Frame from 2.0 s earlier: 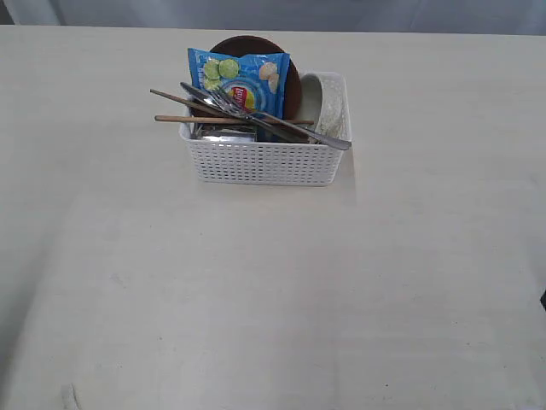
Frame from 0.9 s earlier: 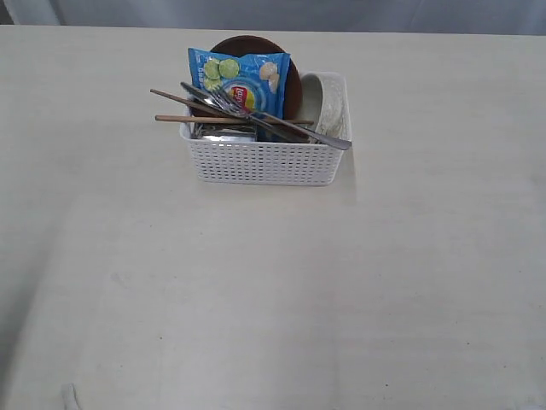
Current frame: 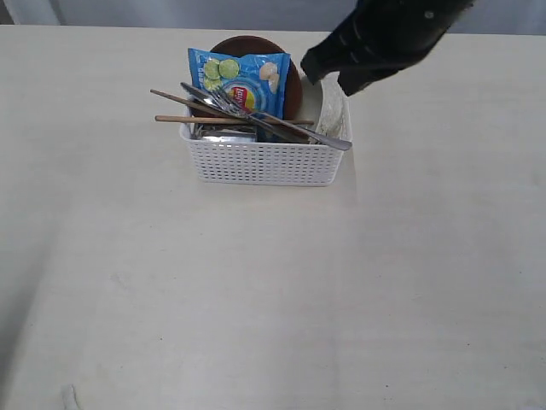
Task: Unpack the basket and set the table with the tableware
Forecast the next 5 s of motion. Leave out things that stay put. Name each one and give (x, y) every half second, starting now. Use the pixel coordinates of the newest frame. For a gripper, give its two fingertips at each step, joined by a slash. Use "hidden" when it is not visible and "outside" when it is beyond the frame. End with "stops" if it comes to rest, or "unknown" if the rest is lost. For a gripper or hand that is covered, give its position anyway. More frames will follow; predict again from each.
silver metal fork: (280, 120) (280, 120) (280, 120) (280, 120) (280, 120) (286, 118) (290, 89) (214, 111) (147, 204) (147, 238) (139, 236)
robot's right gripper: (346, 88)/(346, 88) (275, 88)/(275, 88) (259, 102)/(260, 101) (261, 117)/(282, 102) (261, 124)/(282, 113) (271, 128)/(271, 128) (267, 84)/(267, 84) (196, 85)/(196, 85) (80, 216)/(80, 216) (133, 214)/(133, 214) (130, 227)/(130, 227)

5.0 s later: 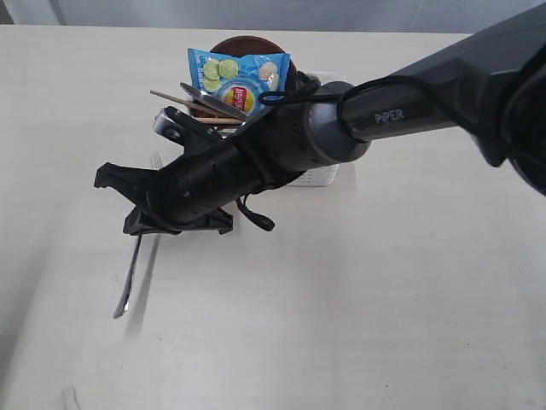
silver metal fork: (139, 236) (137, 248) (125, 259) stops
wooden chopstick: (234, 120) (234, 120) (234, 120) (234, 120) (234, 120) (234, 120) (234, 120) (234, 120) (234, 120) (234, 113) (232, 105)
robot's right gripper: (130, 227)/(130, 227) (127, 238)/(127, 238) (114, 233)/(140, 240) (110, 216)/(137, 223) (258, 69)/(258, 69) (269, 113)/(269, 113) (232, 93)/(232, 93) (214, 110)/(233, 90) (224, 119)/(238, 102) (224, 118)/(235, 105) (225, 111)/(234, 101)

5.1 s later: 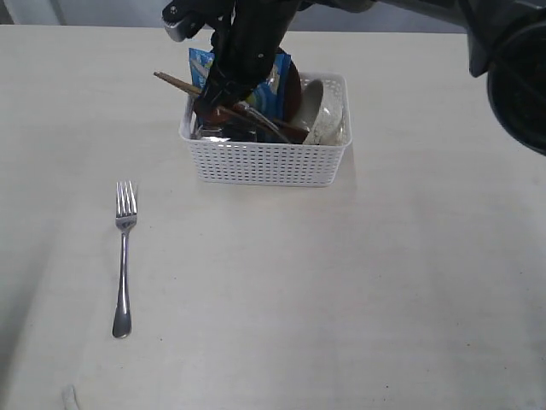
silver metal fork: (125, 259) (125, 259) (125, 259) (125, 259) (125, 259) (125, 259) (125, 257) (125, 256) (125, 254) (130, 252) (134, 252)
silver table knife: (244, 106) (240, 79) (165, 138) (90, 197) (70, 235) (80, 255) (92, 254) (104, 248) (115, 243) (120, 243) (108, 242)
wooden chopstick: (231, 103) (232, 114) (232, 114) (232, 114) hidden hidden hidden hidden hidden hidden hidden
robot's right gripper: (224, 102)/(232, 92) (211, 68)/(222, 57) (131, 50)/(147, 41) (51, 155)/(73, 150) (36, 202)/(58, 204) (74, 206)/(93, 209) (85, 225)/(104, 227) (100, 212)/(118, 215) (110, 208)/(128, 210) (118, 207)/(135, 209) (106, 205)/(124, 208)

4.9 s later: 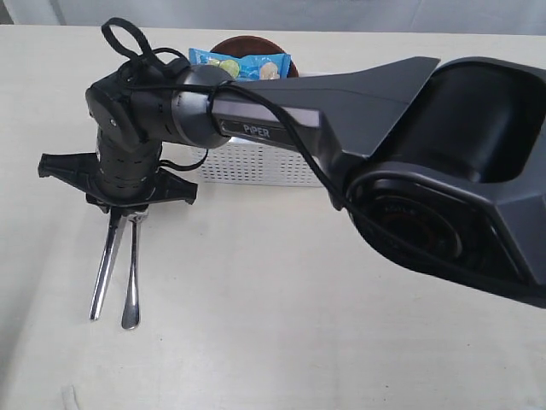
silver table knife: (110, 242) (98, 245) (100, 253) (102, 253) (104, 250) stops
robot's right gripper: (108, 205)/(126, 208) (89, 208)/(107, 210) (97, 217)/(115, 219) (99, 214)/(117, 216) (84, 186)/(115, 188) (93, 253)/(101, 250) (125, 277)/(125, 277) (116, 285)/(116, 285) (106, 295)/(106, 295) (109, 281)/(109, 281) (179, 270)/(179, 270)

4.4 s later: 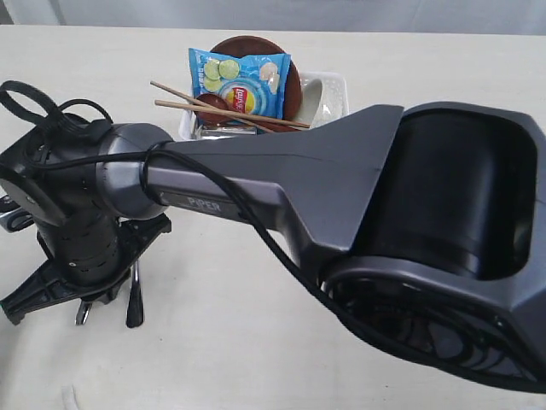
robot's right gripper: (105, 294)/(105, 294) (175, 253)/(175, 253) (159, 287)/(159, 287) (147, 296)/(147, 296) (140, 296)/(140, 296) (136, 296)/(136, 296) (132, 246)/(132, 246) (245, 60)/(245, 60) (275, 49)/(275, 49) (227, 111)/(253, 91) (216, 116)/(239, 99)

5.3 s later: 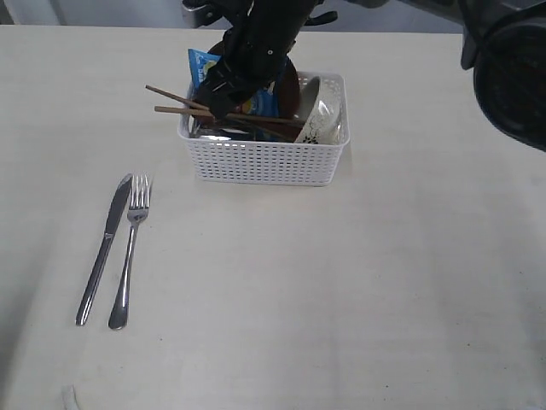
wooden chopstick: (220, 114) (227, 110) (234, 106) (232, 89) (238, 72) (247, 59) (255, 43) (281, 8) (480, 69) (488, 160) (466, 157)
wooden chopstick: (230, 115) (230, 111) (230, 108) (229, 89) (237, 74) (250, 68) (257, 75) (224, 115) stops
dark brown wooden spoon: (247, 124) (247, 125) (247, 126) (245, 106) (245, 81) (244, 44) (248, 1) (331, 9) (491, 69) (491, 167) (493, 174)
robot's right gripper: (214, 120)/(238, 103) (214, 128)/(234, 108) (222, 120)/(225, 116) (218, 99)/(221, 95) (209, 43)/(213, 39) (216, 55)/(220, 51) outside outside (479, 33)/(485, 34) (483, 144)/(488, 146) (453, 26)/(475, 42)

